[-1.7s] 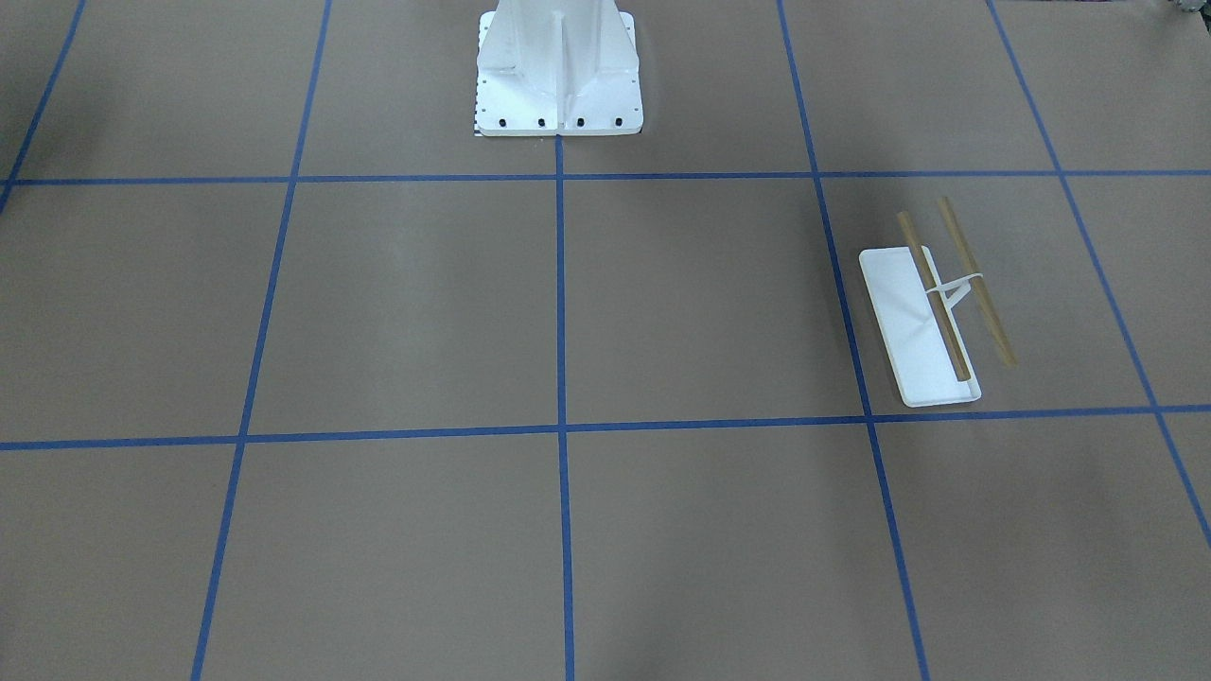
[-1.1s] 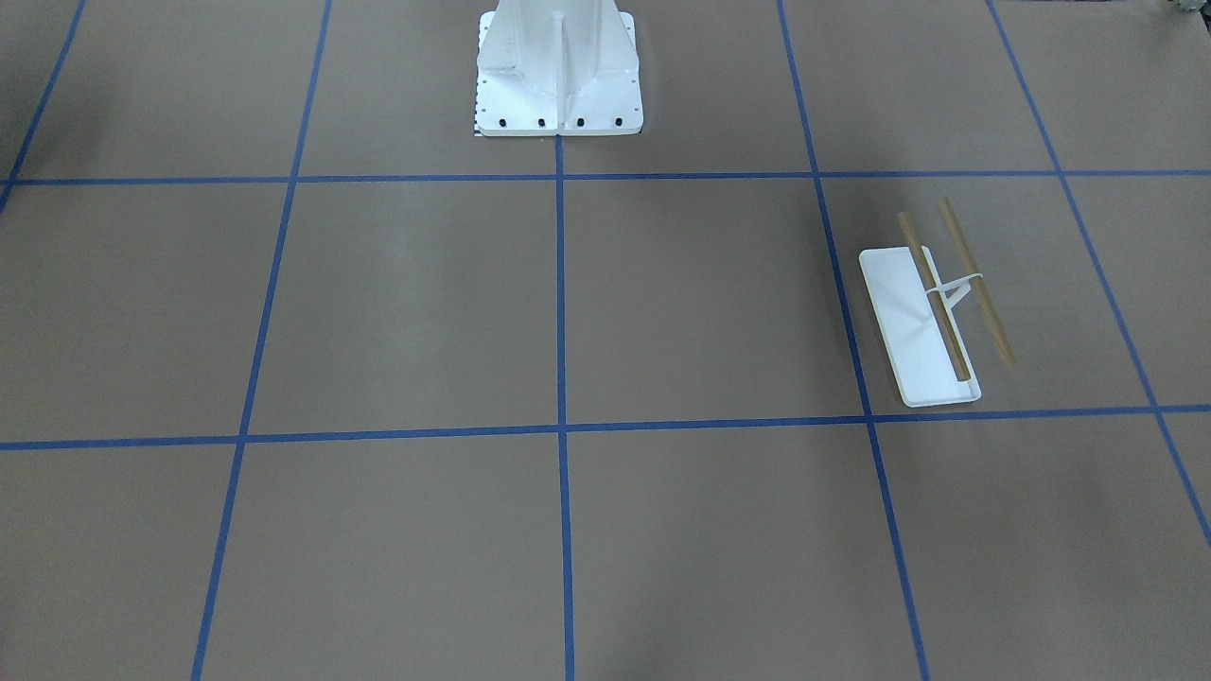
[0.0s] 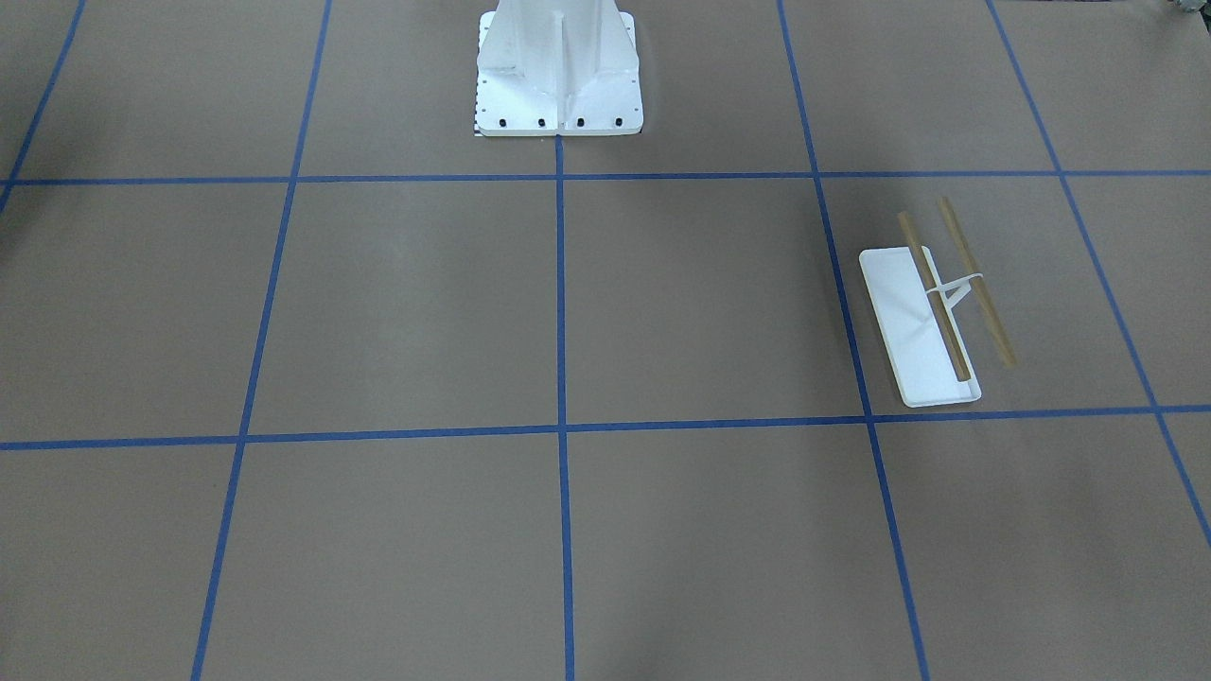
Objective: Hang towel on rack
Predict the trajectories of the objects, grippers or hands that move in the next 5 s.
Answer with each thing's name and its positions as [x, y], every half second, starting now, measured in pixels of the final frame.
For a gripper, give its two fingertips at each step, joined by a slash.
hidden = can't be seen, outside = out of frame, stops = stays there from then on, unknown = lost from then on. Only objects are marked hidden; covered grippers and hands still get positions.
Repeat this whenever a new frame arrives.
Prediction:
gray and blue towel: hidden hidden hidden hidden [332, 343] [377, 319] [420, 296] [425, 281] [428, 270] stops
left gripper: outside outside outside outside [293, 280]/[312, 274] [342, 257]/[359, 250] [388, 234]/[403, 226] [390, 221]/[407, 212] [391, 214]/[409, 203] [388, 219]/[409, 206] [385, 224]/[408, 209]
right gripper: outside outside outside outside [646, 349]/[714, 347] [541, 310]/[609, 313] [441, 273]/[508, 280] [435, 282]/[494, 288] [435, 288]/[481, 293] [445, 289]/[472, 293] [454, 289]/[464, 293]

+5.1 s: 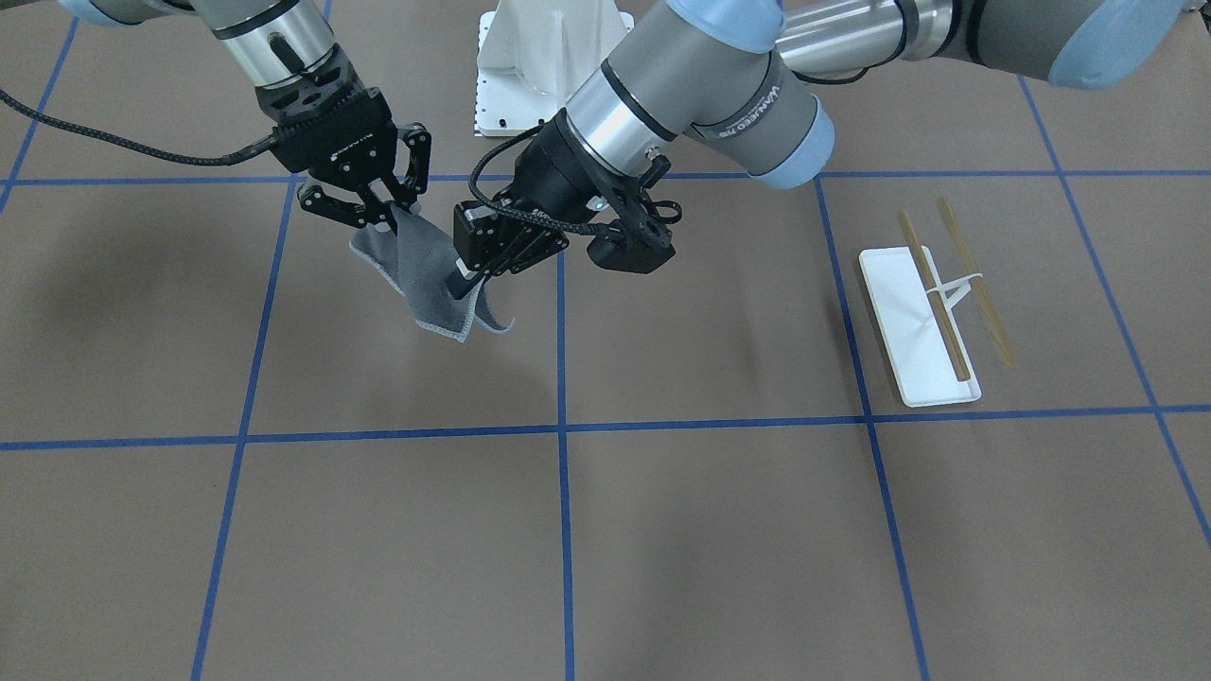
gray and blue towel: [430, 272] [572, 295] [713, 318] [821, 313] [928, 308] [963, 307] [973, 308] [974, 310] [964, 312] [954, 314] [948, 316]
left gripper: [384, 225]/[407, 210] [261, 245]/[323, 228] [139, 265]/[239, 246] [79, 282]/[175, 270] [19, 298]/[111, 293] [3, 304]/[83, 300] [1, 306]/[68, 302] [0, 306]/[61, 303] outside outside outside
right gripper: [454, 289]/[464, 293] [599, 287]/[609, 292] [744, 284]/[753, 291] [866, 278]/[875, 285] [989, 272]/[997, 278] [1041, 274]/[1048, 279] [1068, 278]/[1076, 283] [1082, 280]/[1090, 286] outside outside outside

